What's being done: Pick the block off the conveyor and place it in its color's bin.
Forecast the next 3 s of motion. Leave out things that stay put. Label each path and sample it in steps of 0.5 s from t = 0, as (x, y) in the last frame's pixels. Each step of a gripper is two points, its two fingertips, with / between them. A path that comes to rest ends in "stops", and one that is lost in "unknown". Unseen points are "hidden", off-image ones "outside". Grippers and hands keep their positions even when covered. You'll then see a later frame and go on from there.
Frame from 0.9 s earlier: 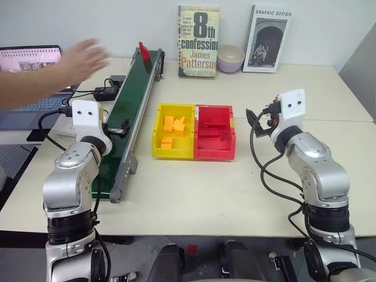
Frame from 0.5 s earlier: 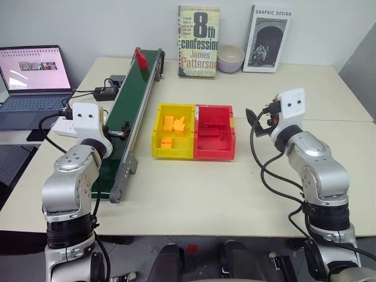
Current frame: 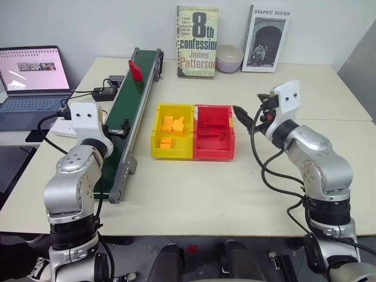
red block: (136, 71) (131, 83) (125, 97) (119, 114) (115, 128) (123, 112) (200, 119)
left gripper: (98, 119)/(128, 120) (101, 116)/(130, 116) (104, 116)/(132, 116) (107, 117)/(136, 118) (110, 123)/(124, 121) (122, 107)/(134, 106) (209, 114)/(214, 125)
right gripper: (233, 106)/(257, 95) (206, 120)/(220, 98) (197, 128)/(208, 101) (197, 130)/(209, 102) (199, 127)/(212, 99) (210, 121)/(225, 95) (229, 127)/(252, 108)

